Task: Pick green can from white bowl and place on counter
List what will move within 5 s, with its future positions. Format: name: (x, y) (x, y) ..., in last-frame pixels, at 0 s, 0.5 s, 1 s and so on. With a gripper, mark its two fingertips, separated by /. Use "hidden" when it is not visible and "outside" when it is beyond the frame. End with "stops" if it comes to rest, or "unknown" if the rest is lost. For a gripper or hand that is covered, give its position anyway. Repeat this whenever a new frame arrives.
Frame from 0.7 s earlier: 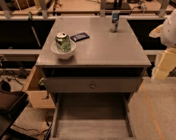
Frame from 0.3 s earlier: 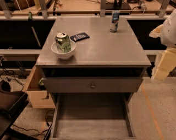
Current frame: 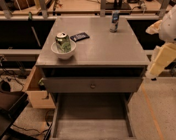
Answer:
robot gripper: (149, 76)/(147, 31) (127, 58)/(132, 22) (108, 43)/(116, 14) (94, 32)/(103, 6) (87, 33)/(98, 6) (73, 39)/(85, 13) (64, 43)/(76, 18) (58, 47)/(70, 23) (56, 51)/(66, 29) (54, 52)/(61, 35) (52, 49)/(57, 37)

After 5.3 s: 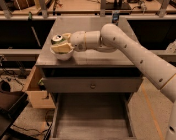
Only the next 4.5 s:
green can: (60, 45) (61, 40) (66, 26) (81, 17) (92, 19) (100, 24) (105, 35) (109, 41) stops
robot gripper: (51, 48)/(56, 37) (53, 42)/(58, 31) (58, 25)/(64, 15) (73, 14)/(79, 6) (85, 16)/(90, 8) (93, 22)/(98, 15) (98, 32)/(104, 26) (102, 39)/(107, 33) (102, 39)/(108, 33) (100, 42)/(106, 34)

